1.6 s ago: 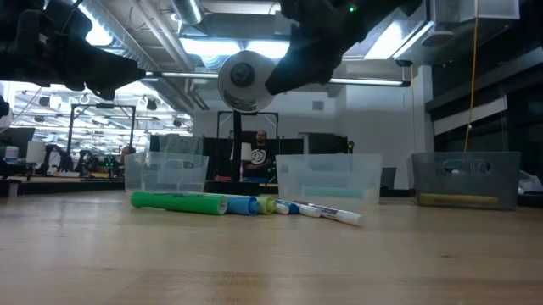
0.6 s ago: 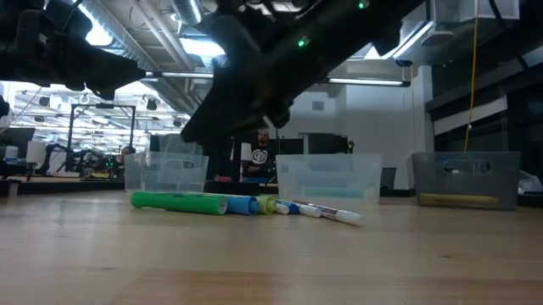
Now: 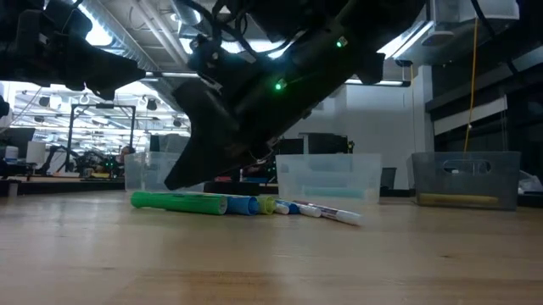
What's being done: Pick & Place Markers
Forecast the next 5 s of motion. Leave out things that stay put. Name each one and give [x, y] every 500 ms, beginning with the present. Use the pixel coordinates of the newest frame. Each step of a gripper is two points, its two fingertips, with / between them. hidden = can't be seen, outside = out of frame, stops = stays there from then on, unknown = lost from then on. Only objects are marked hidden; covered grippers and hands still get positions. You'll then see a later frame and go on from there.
green highlighter: [178, 202] [179, 202] [178, 202] [172, 201] [167, 193] [162, 141] [155, 90] [160, 70] [171, 86] [201, 104] [232, 123]
blue highlighter: [218, 203] [231, 203] [241, 202] [237, 202] [233, 202] [232, 202] [238, 202] [242, 202] [234, 202] stops
yellow highlighter: [237, 202] [248, 202] [258, 201] stops
red-brown dry-erase marker: [259, 204] [276, 204] [294, 203] [311, 203] [324, 202] [322, 203] [311, 203] [307, 203] [300, 203] stops
blue dry-erase marker: [267, 203] [287, 203] [307, 203] [328, 202] [345, 201] [345, 201] [340, 202] [326, 202] [311, 202] [307, 203] [302, 203]
lime green dry-erase marker: [292, 207] [314, 206] [340, 206] [375, 206] [408, 206] [426, 206] [440, 207] stops
magenta dry-erase marker: [327, 213] [359, 212] [392, 211] [436, 211] [478, 211] [498, 211] [505, 211] stops
robot's right gripper: [168, 177]/[182, 175] [184, 194]/[197, 190] [181, 215]/[193, 210] [181, 213]/[188, 210] [178, 191]/[184, 188] [176, 141]/[182, 138] [172, 95]/[177, 95] [176, 76]/[181, 77] [186, 92]/[191, 91] [206, 119]/[210, 117] [239, 128]/[242, 126]

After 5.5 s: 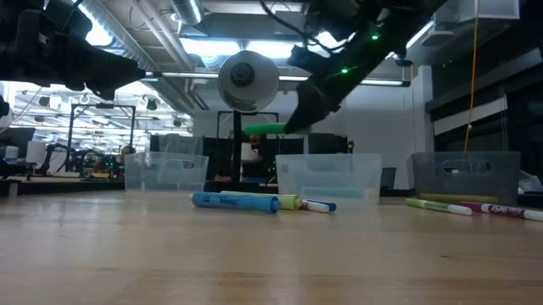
green highlighter: [277, 129] [307, 121] [327, 117] [333, 125] [336, 147] [338, 163] [337, 175] [337, 188] [337, 194] stops
robot's right gripper: [286, 132]/[288, 131] [320, 125]/[322, 124] [333, 122]/[336, 121] [338, 127]/[341, 126] [339, 154]/[342, 153] [343, 168]/[347, 168] [340, 167]/[348, 168] [323, 146]/[330, 146] [306, 127]/[313, 128] [293, 116]/[299, 118] [261, 135]/[269, 135]

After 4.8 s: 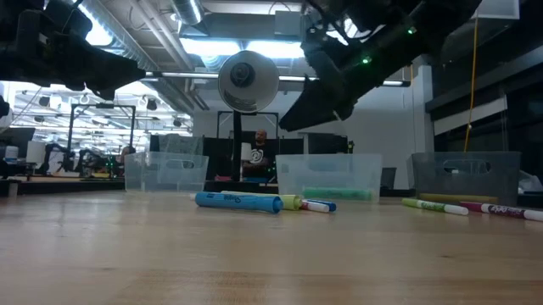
blue highlighter: [238, 202] [238, 202] [238, 202] [236, 202] [230, 202] [223, 201] [205, 177] [198, 142] [210, 113] [217, 108] [229, 110]
red-brown dry-erase marker: [297, 204] [297, 204] [297, 204] [307, 203] [326, 202] [333, 202] [333, 202] [329, 202] [321, 203] [310, 204] [305, 204]
blue dry-erase marker: [301, 203] [301, 203] [301, 203] [314, 203] [340, 201] [348, 200] [347, 200] [344, 200] [336, 201] [325, 203] [319, 203]
robot's right gripper: [278, 127]/[284, 129] [239, 149]/[249, 149] [226, 178]/[238, 176] [221, 206]/[234, 203] [224, 212]/[230, 210] [218, 208]/[223, 206] [197, 187]/[202, 185] [197, 141]/[201, 140] [210, 108]/[214, 109] [216, 108]/[220, 109] [225, 116]/[229, 115]

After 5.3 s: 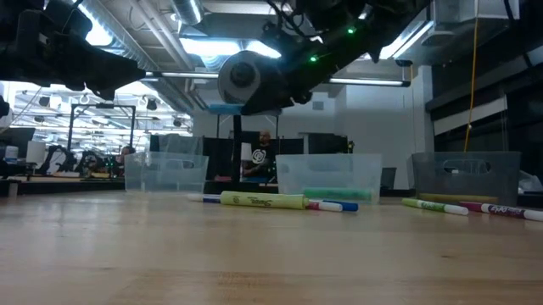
blue highlighter: [245, 109] [294, 112] [332, 107] [341, 116] [346, 136] [341, 148] [339, 164] [338, 174] [337, 185] [337, 191] [337, 191]
robot's right gripper: [245, 113]/[249, 113] [292, 117]/[295, 116] [329, 112]/[332, 112] [338, 116]/[341, 115] [344, 142]/[346, 141] [338, 155]/[340, 154] [339, 171]/[342, 170] [337, 172]/[340, 171] [335, 168]/[341, 166] [324, 137]/[331, 135] [307, 134]/[312, 132]

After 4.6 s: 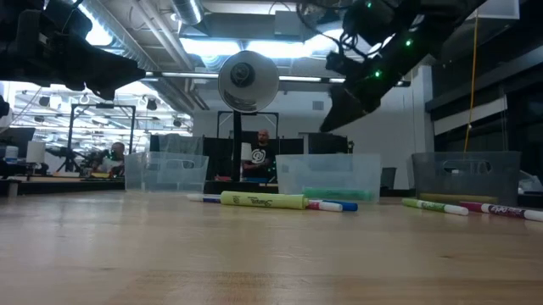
yellow highlighter: [263, 200] [263, 200] [263, 200] [262, 200] [261, 201] [259, 199] [256, 195] [236, 162] [231, 117] [232, 92] [247, 98]
robot's right gripper: [320, 133]/[326, 131] [300, 138]/[304, 136] [261, 148]/[268, 145] [252, 182]/[258, 176] [252, 204]/[259, 198] [254, 208]/[257, 205] [255, 201]/[258, 199] [229, 168]/[233, 166] [229, 114]/[232, 114] [231, 90]/[234, 91] [244, 105]/[247, 105]

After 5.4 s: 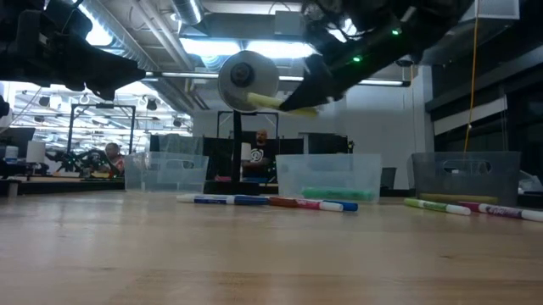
yellow highlighter: [283, 106] [319, 109] [330, 116] [334, 139] [336, 165] [336, 174] [336, 190] stops
magenta dry-erase marker: [502, 211] [490, 212] [477, 212] [473, 211] stops
robot's right gripper: [281, 110]/[284, 110] [317, 114]/[319, 113] [327, 117]/[330, 116] [335, 148]/[338, 148] [336, 170]/[339, 169] [336, 172]/[340, 171] [330, 167]/[336, 166] [309, 136]/[316, 134] [294, 119]/[297, 116] [301, 127]/[299, 125] [363, 156]/[361, 158]

